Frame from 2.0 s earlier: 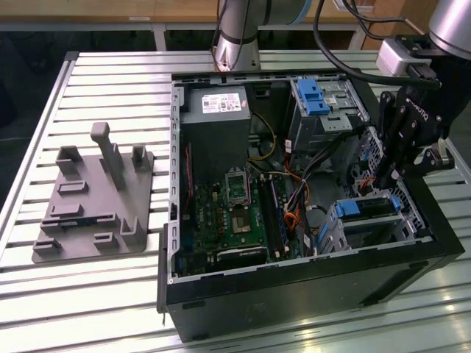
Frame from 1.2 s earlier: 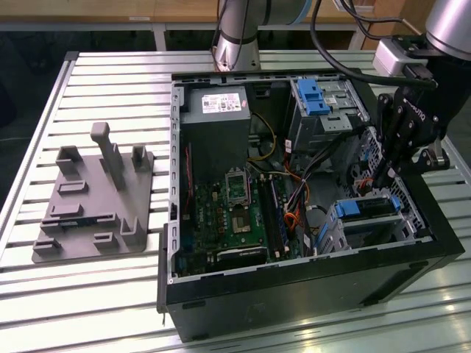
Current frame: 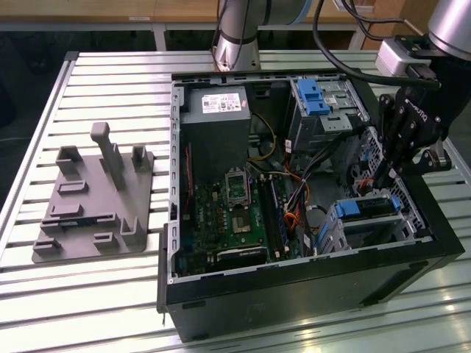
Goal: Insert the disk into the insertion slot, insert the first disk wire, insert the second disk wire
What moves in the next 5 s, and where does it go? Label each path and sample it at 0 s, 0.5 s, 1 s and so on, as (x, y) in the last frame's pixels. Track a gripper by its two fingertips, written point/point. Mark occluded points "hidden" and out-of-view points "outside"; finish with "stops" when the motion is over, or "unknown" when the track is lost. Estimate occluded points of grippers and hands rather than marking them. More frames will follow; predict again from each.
power connector with orange wires: (374, 185) (374, 187) (374, 189) (374, 190) (374, 191) (374, 192) stops
gripper: (389, 163)/(392, 166) (391, 165)/(393, 168) (391, 167)/(393, 170) (391, 168)/(394, 171) (392, 170)/(395, 173) (392, 171)/(395, 174) (392, 172)/(395, 174) (392, 172)/(394, 175) stops

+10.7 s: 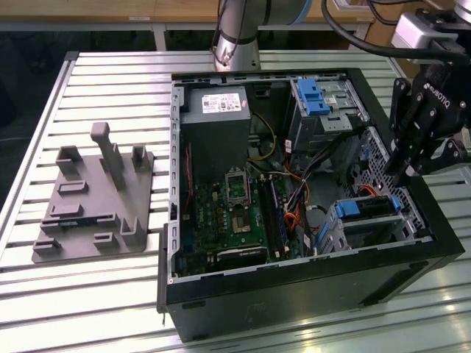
gripper: (399, 155)/(408, 164) (400, 155)/(408, 164) (400, 154)/(408, 164) (400, 154)/(408, 163) (400, 154)/(408, 163) (400, 151)/(409, 160) (399, 141)/(408, 150) (395, 139)/(404, 147) (392, 138)/(401, 146) (386, 135)/(395, 142) (382, 137)/(390, 144)

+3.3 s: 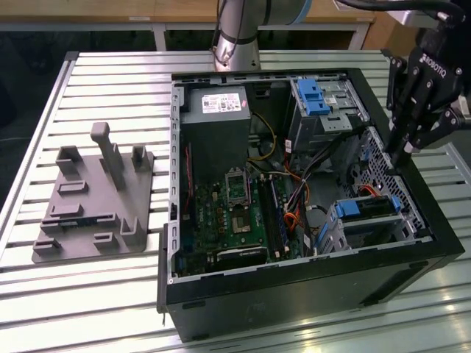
gripper: (396, 139)/(405, 148) (394, 139)/(402, 146) (389, 136)/(398, 143) (383, 136)/(392, 143) (379, 140)/(388, 146) (374, 143)/(382, 150) (369, 146)/(377, 153) (365, 149)/(373, 156) stops

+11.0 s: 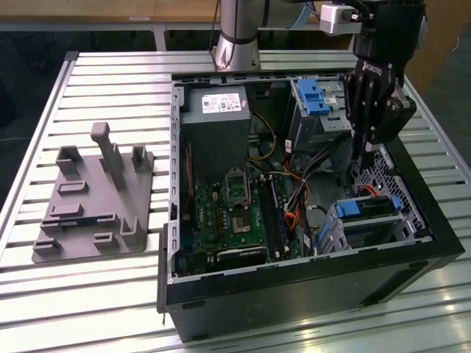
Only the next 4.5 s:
gripper: (362, 151)/(370, 157) (363, 152)/(371, 157) (363, 152)/(371, 157) (366, 154)/(368, 156) (366, 154)/(368, 156) (366, 154)/(368, 156) (373, 153)/(375, 154) (374, 153)/(376, 154) (375, 155)/(377, 156) (376, 158)/(378, 159)

